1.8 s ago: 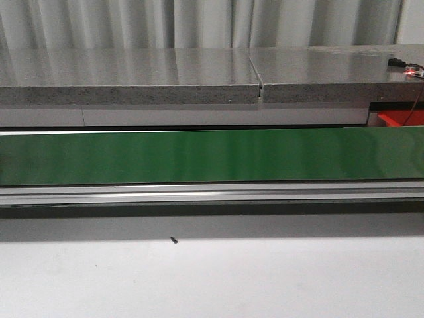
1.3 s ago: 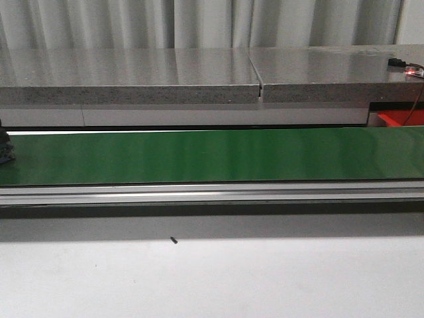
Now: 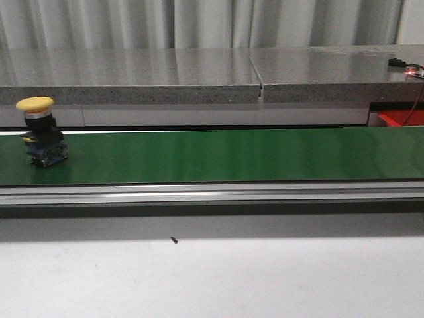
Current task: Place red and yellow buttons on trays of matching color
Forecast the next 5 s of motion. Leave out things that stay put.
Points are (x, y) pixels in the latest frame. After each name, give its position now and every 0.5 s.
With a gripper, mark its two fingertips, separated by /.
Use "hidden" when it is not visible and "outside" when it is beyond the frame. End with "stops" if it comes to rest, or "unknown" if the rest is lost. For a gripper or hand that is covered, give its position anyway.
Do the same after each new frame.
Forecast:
yellow push button: (42, 133) (66, 132) (89, 131) (113, 131) (135, 130) (156, 130) (178, 129) (201, 129) (224, 129) (238, 129) hidden
yellow push button: hidden hidden hidden hidden hidden hidden (1, 146) (10, 142) (24, 137) (42, 134) (65, 133)
robot's right gripper: outside outside outside outside outside outside outside (331, 8)/(334, 8) (259, 67)/(291, 65) (248, 110)/(267, 103) (248, 99)/(264, 93)

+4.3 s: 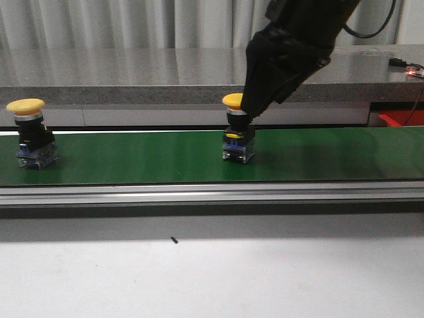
yellow push button: (33, 134) (56, 133) (79, 133) (102, 133) (125, 132) (147, 132) (169, 131) (190, 131) (212, 131) (235, 130) (258, 129)
robot's right gripper: (254, 103)/(277, 95) (244, 105)/(260, 100) (310, 43)/(328, 42) outside outside outside outside outside (368, 84)/(401, 80) (288, 117)/(317, 106) (256, 119)/(283, 110)

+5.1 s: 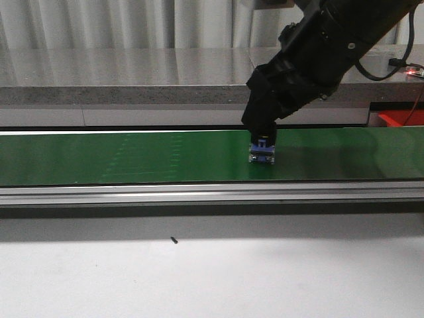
yellow push button: (263, 129) (276, 123) (395, 110) hidden hidden hidden hidden hidden hidden hidden hidden
robot's right gripper: (254, 118)/(279, 110) (262, 110)/(281, 104) (380, 91)/(402, 87) outside outside outside outside outside outside outside outside

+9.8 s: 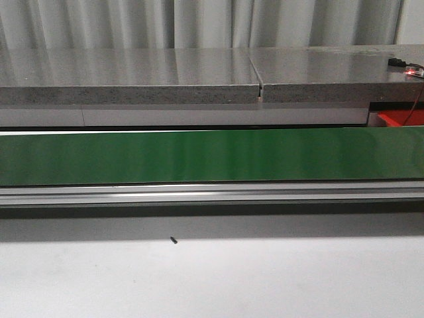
red push button: hidden hidden hidden hidden hidden hidden (2, 142) (15, 141) (33, 140) (55, 140) (78, 139)

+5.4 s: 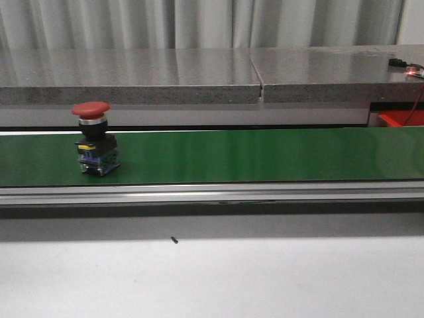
red push button: (96, 139) (121, 138) (144, 138) (167, 138) (190, 137) (210, 137) (233, 136) (253, 135) (300, 99) hidden hidden
yellow push button: hidden hidden hidden hidden (7, 139) (24, 138) (45, 137) (68, 137) (90, 137) (113, 136) (131, 136)
robot's right gripper: outside outside outside outside outside (390, 22)/outside (282, 82)/(310, 76) (247, 115)/(270, 107) (275, 84)/(293, 80) outside outside

